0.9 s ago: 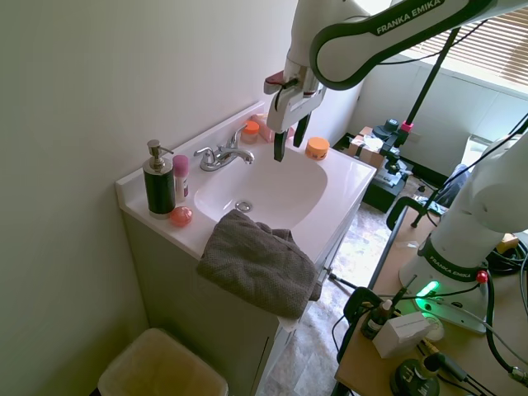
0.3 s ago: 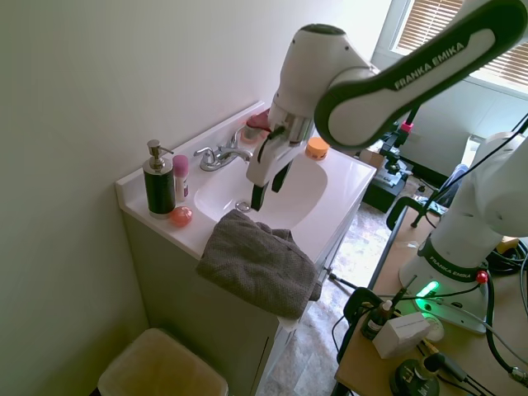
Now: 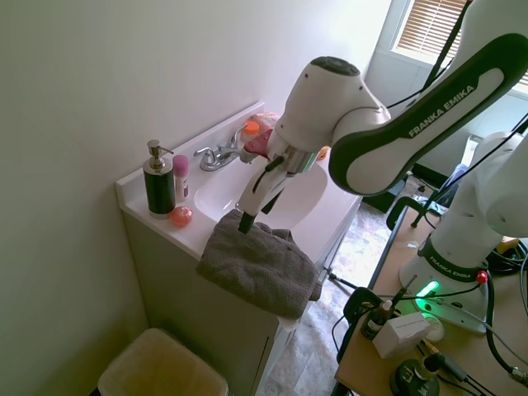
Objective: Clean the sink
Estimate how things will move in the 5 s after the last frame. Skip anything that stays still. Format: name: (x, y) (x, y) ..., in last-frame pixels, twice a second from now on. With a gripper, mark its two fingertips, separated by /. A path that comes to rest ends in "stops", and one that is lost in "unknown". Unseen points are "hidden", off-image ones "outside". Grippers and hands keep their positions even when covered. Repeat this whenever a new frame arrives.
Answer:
gray towel: (258, 264) (259, 264) (260, 263) (261, 261) (254, 250) (256, 229) (265, 229) (277, 218) (287, 199) (291, 181) (284, 183)
gripper: (265, 211)/(245, 231) (265, 236)/(246, 258) (265, 239)/(246, 263) (263, 242)/(248, 259) (252, 234)/(244, 239) (259, 213)/(252, 214) (265, 229)/(259, 231) (279, 208)/(273, 212) (284, 184)/(280, 188) (288, 169)/(284, 174) (277, 172)/(273, 176)

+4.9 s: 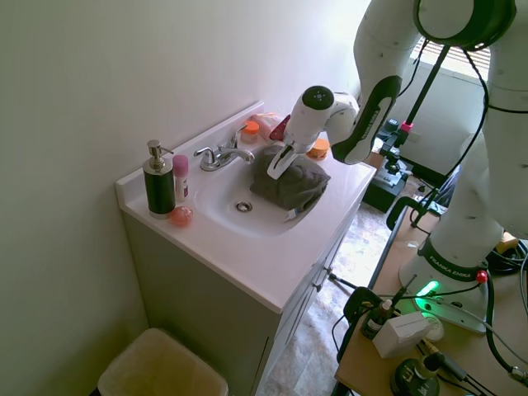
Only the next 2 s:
gray towel: (289, 178) (270, 194) (255, 208) (247, 219) (248, 240)
gripper: (282, 169)/(278, 174) (267, 185)/(262, 190) (257, 209)/(252, 213) (243, 221)/(237, 224) (251, 226)/(244, 228)

